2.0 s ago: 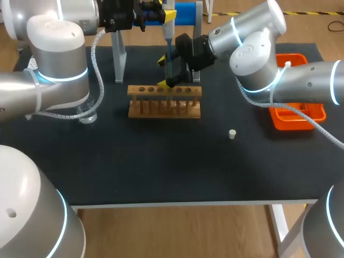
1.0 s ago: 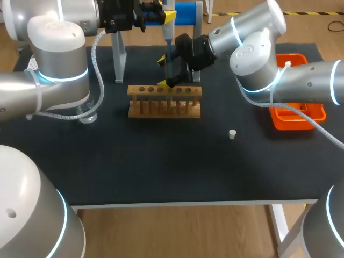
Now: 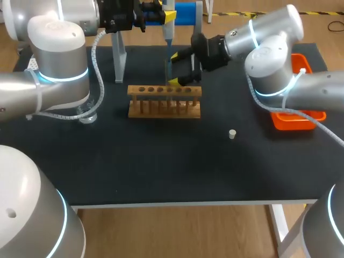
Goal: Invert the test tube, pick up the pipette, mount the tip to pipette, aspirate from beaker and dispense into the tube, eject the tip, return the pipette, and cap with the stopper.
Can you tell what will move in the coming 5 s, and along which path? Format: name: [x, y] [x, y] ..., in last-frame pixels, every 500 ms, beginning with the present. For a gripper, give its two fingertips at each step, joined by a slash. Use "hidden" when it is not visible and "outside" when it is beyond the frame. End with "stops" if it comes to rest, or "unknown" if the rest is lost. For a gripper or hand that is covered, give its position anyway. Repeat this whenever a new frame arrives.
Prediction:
robot's right gripper: [168, 83]/[168, 63] [177, 82]/[179, 62] [187, 72]/[190, 53] [200, 56]/[205, 35] [206, 32]/[211, 10] [203, 7]/outside outside outside outside outside outside

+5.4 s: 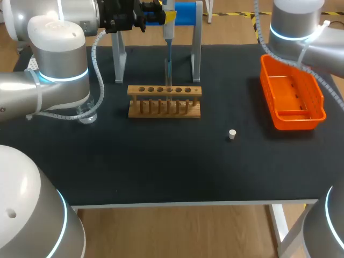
robot's right gripper: outside outside outside outside outside outside [198, 12]/outside [203, 46]/[203, 26] [194, 66]/[193, 46] [181, 74]/[180, 55] [170, 77]/[169, 57]

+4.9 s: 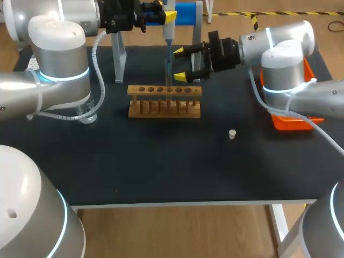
white and blue pipette with tip: [169, 26] [169, 26] [169, 26] [169, 26] [169, 26] [169, 26] [170, 24] [170, 21] [171, 17] [172, 14] [174, 10]
robot's left gripper: [173, 8]/[176, 13] [173, 8]/[176, 13] [173, 8]/[176, 13] [173, 8]/[176, 13] [173, 8]/[176, 13] [173, 8]/[176, 13] [174, 5]/[176, 10] [175, 1]/[178, 6] outside/[179, 3] outside outside
robot's right gripper: [172, 76]/[171, 57] [162, 79]/[162, 60] [159, 80]/[160, 61] [157, 83]/[159, 64] stops

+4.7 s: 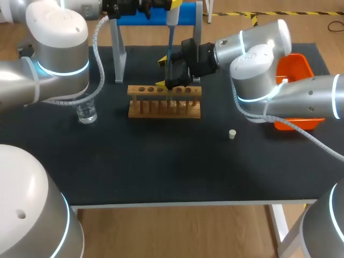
white and blue pipette with tip: [173, 12] [175, 9] [175, 1] [141, 23] [141, 60] [147, 74] [158, 74] [168, 74] stops
robot's left gripper: outside outside outside [145, 2]/[150, 8] [138, 46]/[141, 52] [160, 55]/[162, 61] [174, 54]/[176, 60] stops
robot's right gripper: [155, 85]/[157, 66] [155, 85]/[157, 66] [155, 85]/[157, 66] [155, 85]/[157, 66] [155, 85]/[157, 66] [155, 85]/[157, 66] [155, 85]/[157, 66] [155, 85]/[157, 65] [172, 88]/[172, 67] [189, 93]/[187, 71] [197, 90]/[193, 67]

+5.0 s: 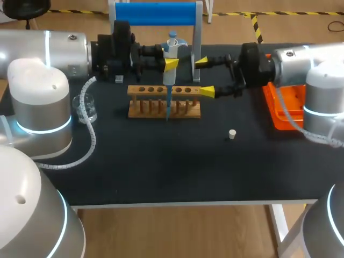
white and blue pipette with tip: [170, 73] [170, 73] [170, 73] [170, 73] [170, 73] [170, 73] [170, 73] [170, 73] [173, 73] [186, 70] [216, 60]
robot's left gripper: [176, 54]/[178, 60] [176, 54]/[178, 60] [176, 54]/[178, 60] [176, 54]/[178, 60] [176, 54]/[178, 60] [176, 54]/[178, 60] [176, 54]/[178, 60] [176, 53]/[178, 59] [176, 52]/[179, 62] [174, 46]/[181, 68] [174, 46]/[181, 68]
robot's right gripper: [197, 90]/[193, 67] [189, 87]/[186, 68] [180, 87]/[178, 70] [173, 84]/[171, 67] [167, 81]/[166, 65] [162, 77]/[161, 64] [160, 76]/[158, 63] [159, 73]/[158, 67] [160, 73]/[159, 67] [175, 72]/[173, 66] [209, 60]/[207, 54]

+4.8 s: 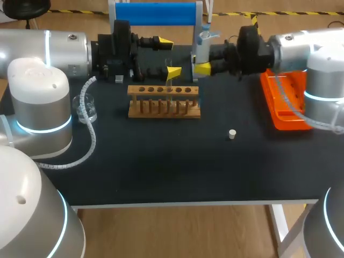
white and blue pipette with tip: [202, 66] [237, 51] [271, 38] [299, 36] [314, 41] [322, 47] [321, 50] stops
robot's left gripper: [174, 46]/[181, 68] [174, 46]/[181, 68] [174, 46]/[181, 68] [174, 46]/[181, 68] [174, 46]/[181, 68] [174, 46]/[181, 68] [174, 46]/[181, 68] [174, 46]/[181, 68] [174, 46]/[181, 68] [174, 46]/[181, 68] [182, 42]/[191, 64]
robot's right gripper: [194, 67]/[192, 60] [231, 52]/[229, 46] [263, 38]/[261, 32] [293, 34]/[291, 29] [312, 40]/[310, 35] [315, 47]/[312, 41] [316, 50]/[313, 44] stops

